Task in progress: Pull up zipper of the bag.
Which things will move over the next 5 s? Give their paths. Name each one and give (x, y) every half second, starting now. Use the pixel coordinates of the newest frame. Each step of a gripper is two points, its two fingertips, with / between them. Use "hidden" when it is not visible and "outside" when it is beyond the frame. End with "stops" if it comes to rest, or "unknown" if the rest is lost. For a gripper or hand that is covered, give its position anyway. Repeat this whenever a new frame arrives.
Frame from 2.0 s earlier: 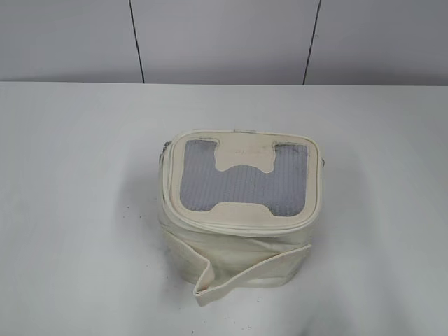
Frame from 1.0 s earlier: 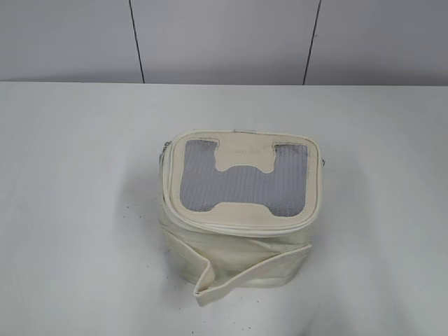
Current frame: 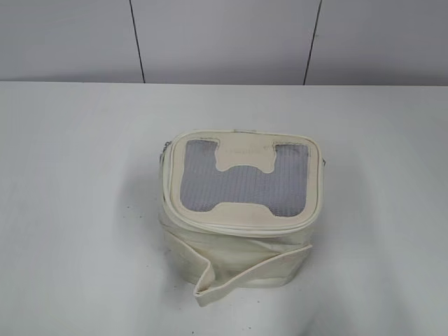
robot's left gripper: outside outside (2, 168)/(17, 168) (42, 143)/(56, 143) (79, 128)/(93, 124) (121, 122)/(134, 120) (121, 120)/(134, 117) (121, 143)/(139, 142) (131, 151)/(141, 172) (145, 146)/(155, 170) (153, 163)/(154, 163)
robot's right gripper: outside outside (390, 148)/(423, 116) (269, 87)/(289, 67) (212, 99)/(226, 86) (201, 129)/(213, 115) (198, 140)/(206, 132) (199, 137)/(201, 136) stops

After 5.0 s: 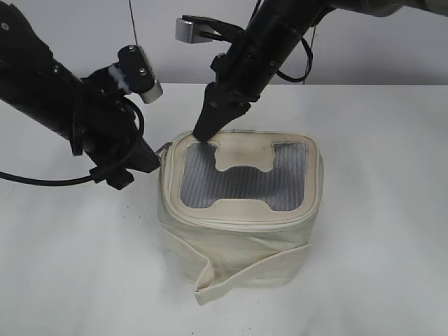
cream fabric bag with mesh lid: (239, 209) (239, 209) (238, 209) (239, 209) (244, 207) (248, 207) (244, 208) stops
metal ring zipper pull: (157, 155) (152, 162) (144, 181) (179, 235) (243, 242) (282, 232) (256, 245) (236, 248) (239, 249) stops
robot's left gripper: (153, 165)/(153, 165) (147, 175)/(147, 175) (135, 190)/(136, 190) (168, 258)/(168, 258) (250, 257)/(250, 257) (289, 245)/(289, 245) (244, 258)/(244, 258) (225, 257)/(225, 257) (231, 250)/(241, 261) (216, 142)/(244, 169) (216, 73)/(240, 91)
robot's right gripper: (200, 138)/(201, 136) (199, 137)/(201, 136) (200, 138)/(201, 137) (201, 137)/(202, 137) (200, 138)/(201, 137) (199, 138)/(200, 137) (200, 138)/(201, 137) (201, 138)/(202, 137) (200, 138)/(204, 137) (211, 115)/(229, 110) (293, 67)/(313, 65)

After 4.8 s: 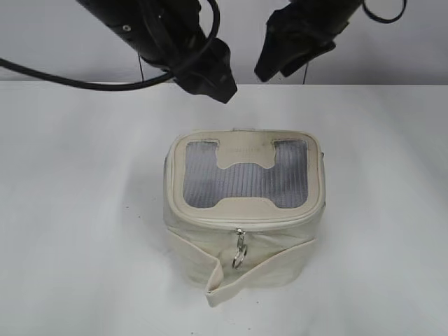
metal ring zipper pull: (322, 158) (322, 158) (322, 158) hidden hidden hidden hidden hidden hidden (320, 169) (326, 174)
robot's left gripper: (204, 74)/(230, 94) (261, 100)/(280, 113) (281, 121)/(299, 132) (288, 134)/(299, 141) (291, 144)/(294, 146) (288, 139)/(290, 141) stops
robot's right gripper: (263, 76)/(283, 72) (355, 78)/(377, 79) (380, 132)/(404, 133) (380, 133)/(404, 135) (374, 130)/(397, 133) (354, 177)/(371, 176) (329, 184)/(341, 176) (326, 193)/(336, 182) (307, 180)/(317, 168) (300, 179)/(300, 179) (326, 185)/(326, 184)

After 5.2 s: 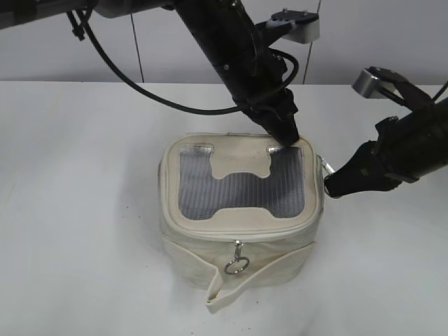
cream fabric bag with mesh lid: (240, 213) (240, 214) (240, 216) (236, 214) (231, 211) (226, 208) (225, 208) (225, 209) stops
metal ring zipper pull: (237, 260) (234, 263) (230, 265) (226, 258) (222, 248) (219, 241) (214, 246) (206, 252) (206, 251) (208, 250) (210, 250)
metal ring zipper pull: (330, 177) (331, 210) (333, 243) (311, 246) (283, 240) (252, 232) (213, 226) (197, 238) (214, 254) (221, 252) (224, 251)
robot's left gripper: (287, 138)/(290, 141) (289, 141)/(292, 143) (295, 145)/(297, 147) (290, 146)/(292, 148) (280, 147)/(283, 149) (276, 137)/(279, 138) (275, 136)/(278, 137) (274, 138)/(277, 140) (269, 127)/(280, 132) (249, 85)/(267, 96) outside
robot's right gripper: (331, 189)/(331, 189) (343, 210)/(343, 210) (345, 262)/(345, 262) (267, 299)/(267, 299) (217, 282)/(218, 282) (253, 259)/(253, 259) (212, 220)/(213, 220) (183, 242)/(184, 242) (214, 245)/(251, 226) (286, 191)/(329, 179) (402, 143)/(447, 141)

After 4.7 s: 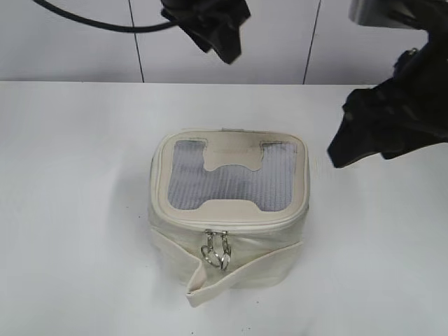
robot's left gripper: (210, 43)/(231, 54) outside outside outside stops
robot's right gripper: (336, 160)/(380, 154) (441, 139)/outside outside outside outside stops

